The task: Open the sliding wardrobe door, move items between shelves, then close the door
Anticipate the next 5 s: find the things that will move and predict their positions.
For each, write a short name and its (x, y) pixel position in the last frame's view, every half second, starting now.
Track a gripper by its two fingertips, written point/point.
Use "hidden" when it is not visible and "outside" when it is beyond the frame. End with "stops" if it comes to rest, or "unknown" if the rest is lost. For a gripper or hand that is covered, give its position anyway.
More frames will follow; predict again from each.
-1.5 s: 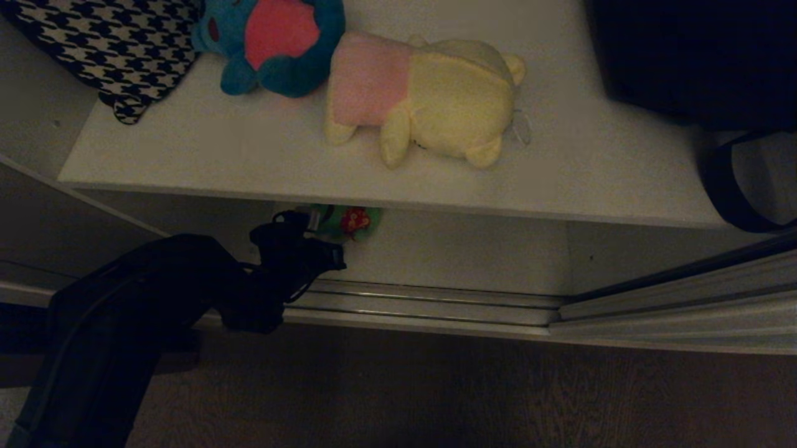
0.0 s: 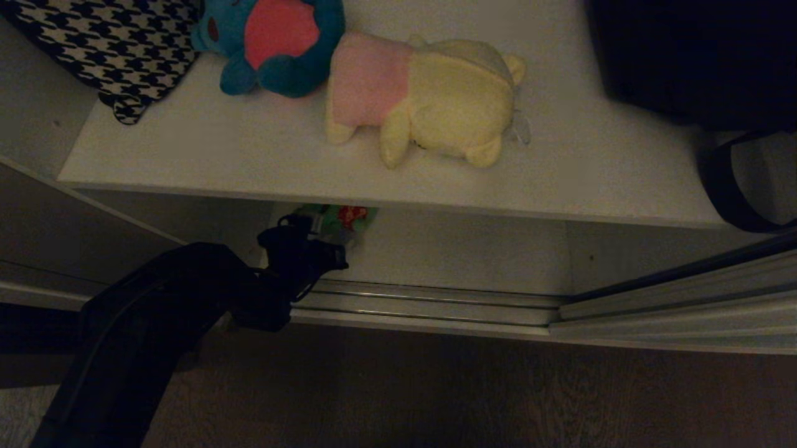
robot's left gripper: (331, 235)/(349, 237) (338, 235)/(338, 235) (330, 229)/(335, 229) (319, 218)/(345, 221) (316, 222)/(350, 226) (312, 222)/(349, 226) (311, 217)/(349, 218) (311, 212)/(351, 212) (325, 220)/(362, 213) stops

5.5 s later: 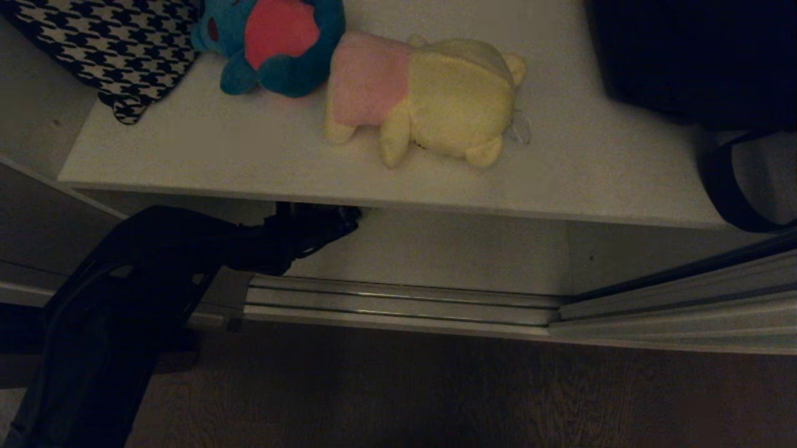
robot's left gripper: (332, 223)/(366, 207) (330, 226)/(364, 208) (331, 227)/(364, 208) (332, 233)/(365, 216) (332, 233)/(365, 216) (331, 230)/(363, 214) (331, 229)/(363, 212) (338, 224)/(353, 216) (345, 218)/(345, 218) (344, 224)/(345, 224) (344, 229)/(344, 229)

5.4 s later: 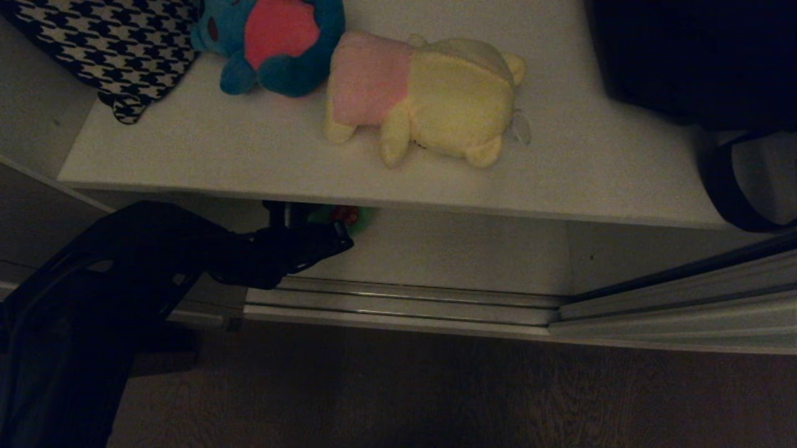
green frog plush toy: (340, 212) (340, 208) (337, 204) (327, 227) (308, 246) (283, 265) (258, 288) (233, 311) (205, 277) (187, 208) (221, 50)
yellow and pink plush bear: (423, 98) (421, 41) (417, 6) (417, 6) (417, 7) (417, 17) (416, 59) (415, 102) (413, 123) (413, 129) (413, 129)
robot's left gripper: (343, 232)/(344, 232) (342, 229)/(343, 229) (339, 222)/(340, 222) (326, 248)/(327, 248) (304, 262)/(305, 262) (268, 292)/(269, 292) (230, 353)/(231, 353) (204, 353)/(206, 354) (176, 348)/(178, 348) (136, 251)/(138, 251) (180, 87)/(182, 87)

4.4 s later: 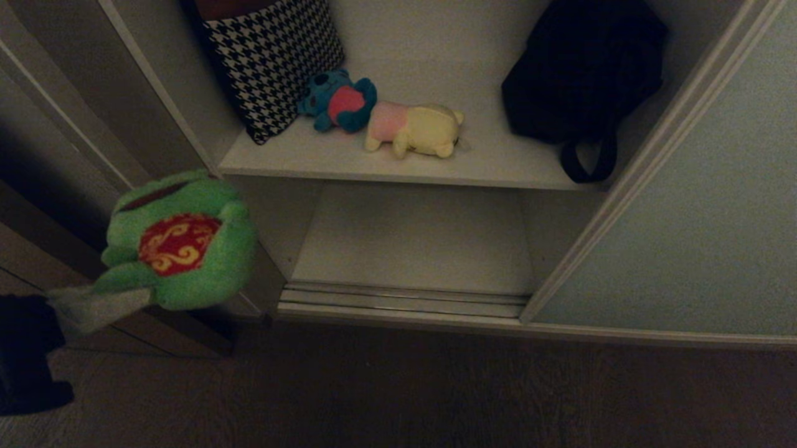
green frog plush toy: (181, 240) (214, 82) (286, 35) (378, 76) (377, 63) (377, 67) (379, 68) (395, 78) (427, 95) (452, 102) (462, 103)
yellow and pink plush bear: (413, 129) (413, 129) (412, 127) (410, 123) (410, 122) (412, 133) (414, 151) (415, 159) stops
robot's left gripper: (146, 282)/(147, 283) (161, 120)/(162, 120) (294, 41)/(295, 41) (390, 112)/(391, 112) (378, 82)/(379, 82) (382, 91)/(383, 91) (381, 88)/(382, 88) (382, 106)/(383, 106) (371, 101)/(398, 100) (355, 87)/(401, 83) (311, 84)/(371, 82)

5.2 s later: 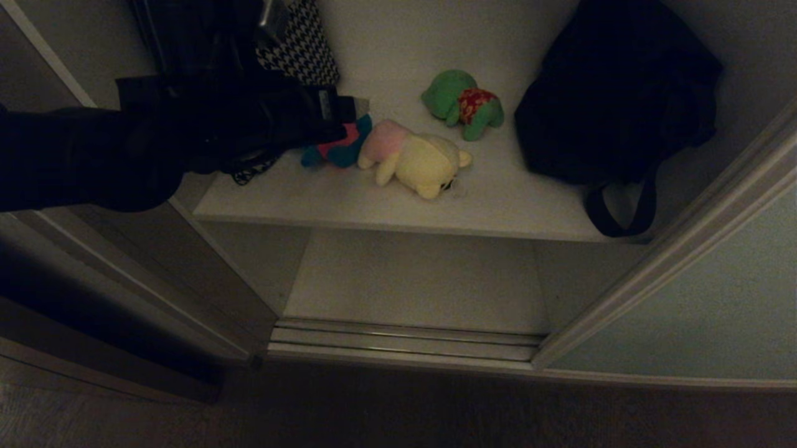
robot's left gripper: (299, 100)/(361, 100) (262, 145)/(330, 146) (196, 167)/(256, 173) (93, 214)/(95, 214) outside outside outside stops

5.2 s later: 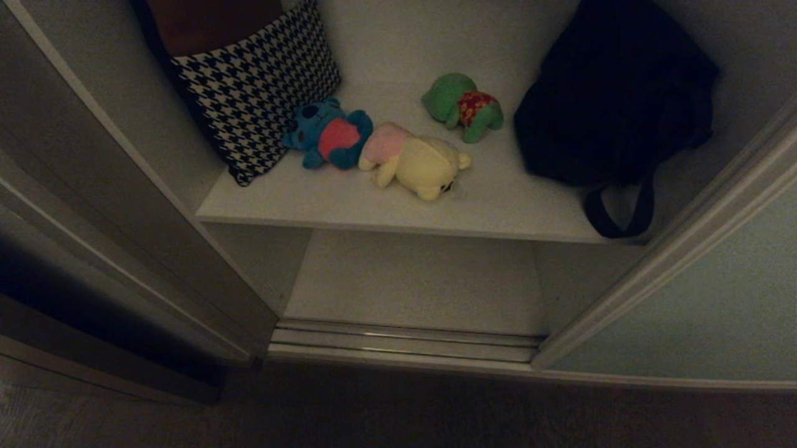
green frog plush toy: (462, 106) (462, 106) (462, 106) (462, 105) (459, 93) stops
yellow and pink plush bear: (415, 162) (415, 162) (415, 162) (415, 160) (413, 140) stops

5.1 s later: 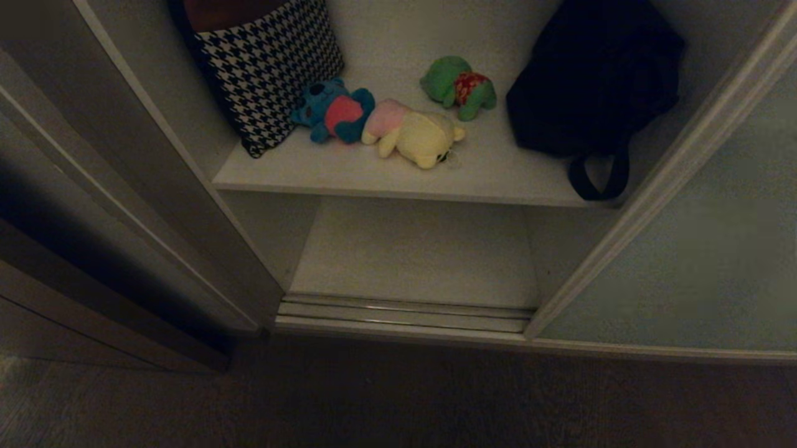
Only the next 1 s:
robot's right gripper: outside (763, 128)/(764, 129) (736, 128)/(737, 129)

